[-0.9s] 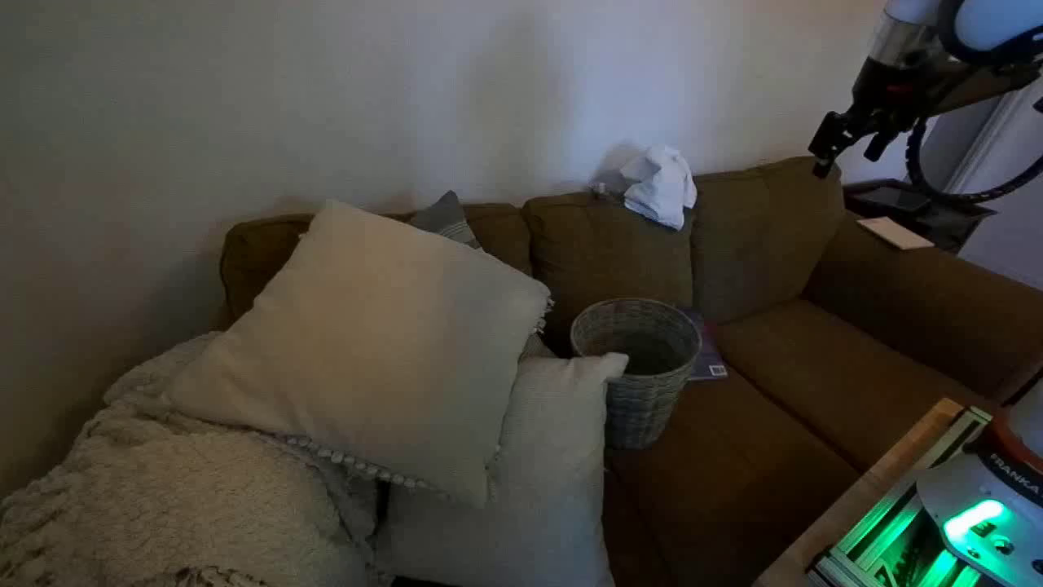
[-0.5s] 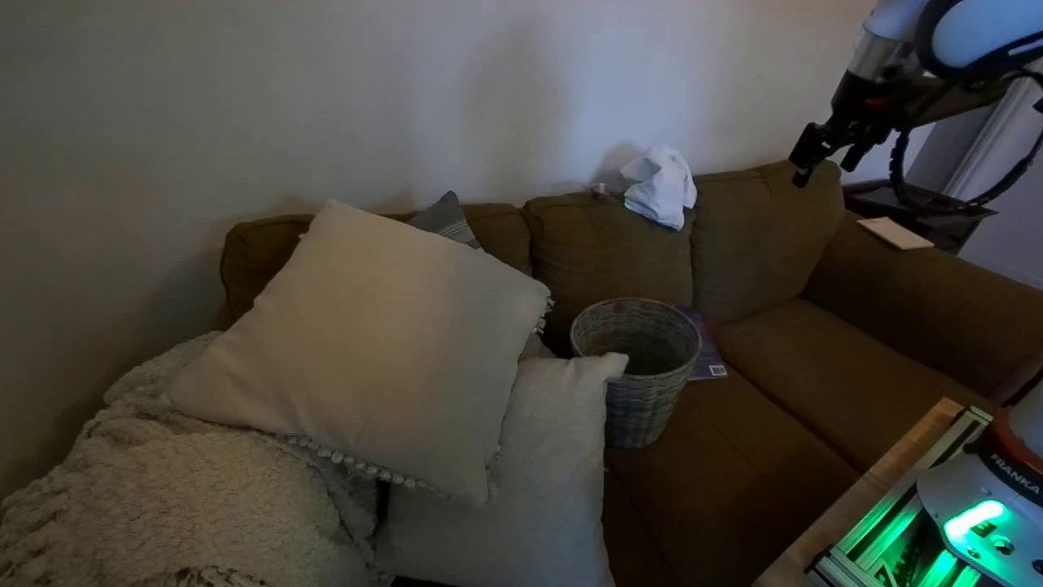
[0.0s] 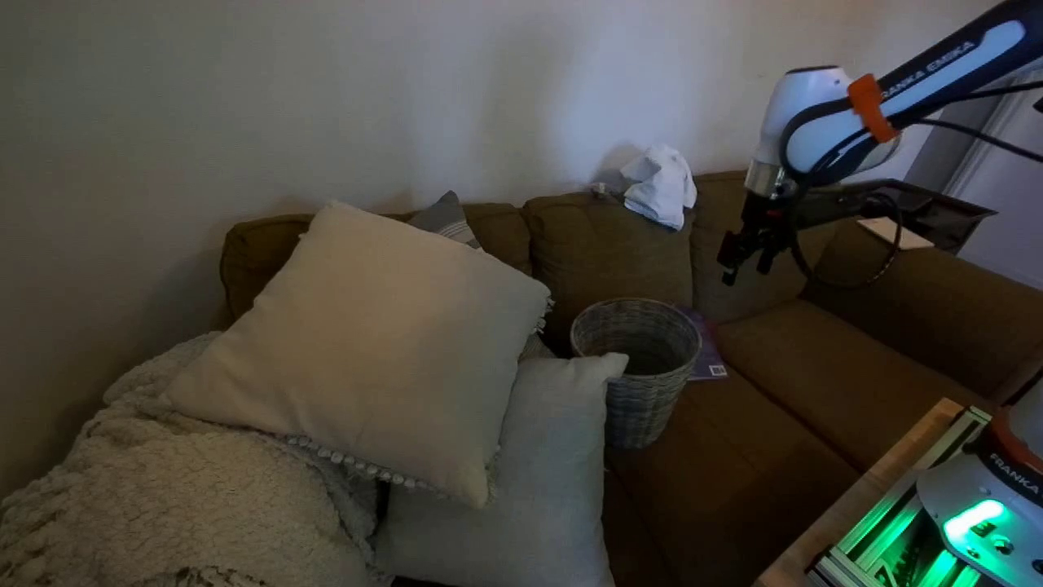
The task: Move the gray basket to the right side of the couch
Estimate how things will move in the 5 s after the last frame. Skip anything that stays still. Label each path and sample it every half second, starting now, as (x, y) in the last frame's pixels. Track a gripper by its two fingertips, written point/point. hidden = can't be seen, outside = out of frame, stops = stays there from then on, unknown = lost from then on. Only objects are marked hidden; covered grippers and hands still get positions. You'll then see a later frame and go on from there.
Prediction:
gray wicker basket: (637, 370) (637, 370) (636, 370) (632, 372) (637, 368) (659, 349) (721, 355) (780, 357) (818, 351) (854, 346) (856, 351)
gripper: (761, 271)/(730, 282) (738, 314)/(708, 324) (684, 318)/(655, 326) (674, 336)/(657, 341) (683, 336)/(681, 337) (704, 307)/(701, 309) (782, 327)/(778, 327) (832, 322)/(828, 322) (878, 336)/(873, 335) (919, 320)/(914, 318) (892, 299)/(888, 298)

